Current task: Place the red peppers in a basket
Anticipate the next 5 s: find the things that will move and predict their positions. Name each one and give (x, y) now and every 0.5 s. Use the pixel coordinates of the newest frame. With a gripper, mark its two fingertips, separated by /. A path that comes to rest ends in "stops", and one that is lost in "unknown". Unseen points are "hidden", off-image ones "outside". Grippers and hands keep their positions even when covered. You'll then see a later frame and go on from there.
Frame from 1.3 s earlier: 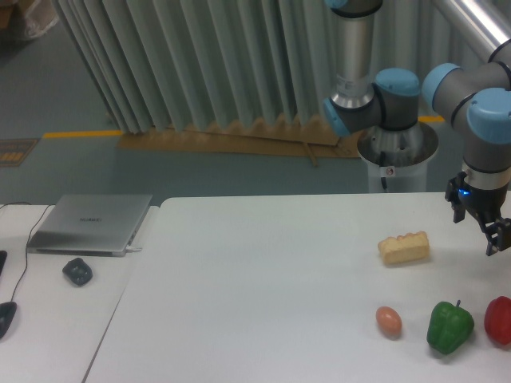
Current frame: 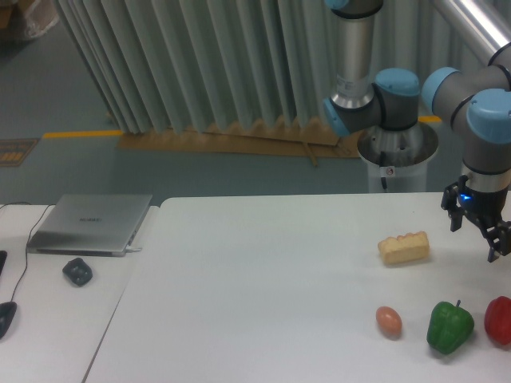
robot gripper: (454, 230)/(491, 261) (454, 230)/(492, 261) (457, 234)/(499, 262) (466, 262)/(509, 280) (479, 279)/(509, 294) (483, 285)/(509, 299) (485, 290)/(509, 302) (487, 295)/(509, 305) (488, 300)/(509, 307) outside outside

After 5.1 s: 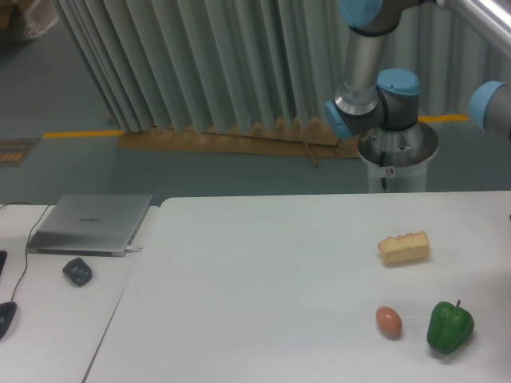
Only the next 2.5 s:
robot gripper: outside outside outside outside (481, 251)/(509, 266) (452, 246)/(490, 270)

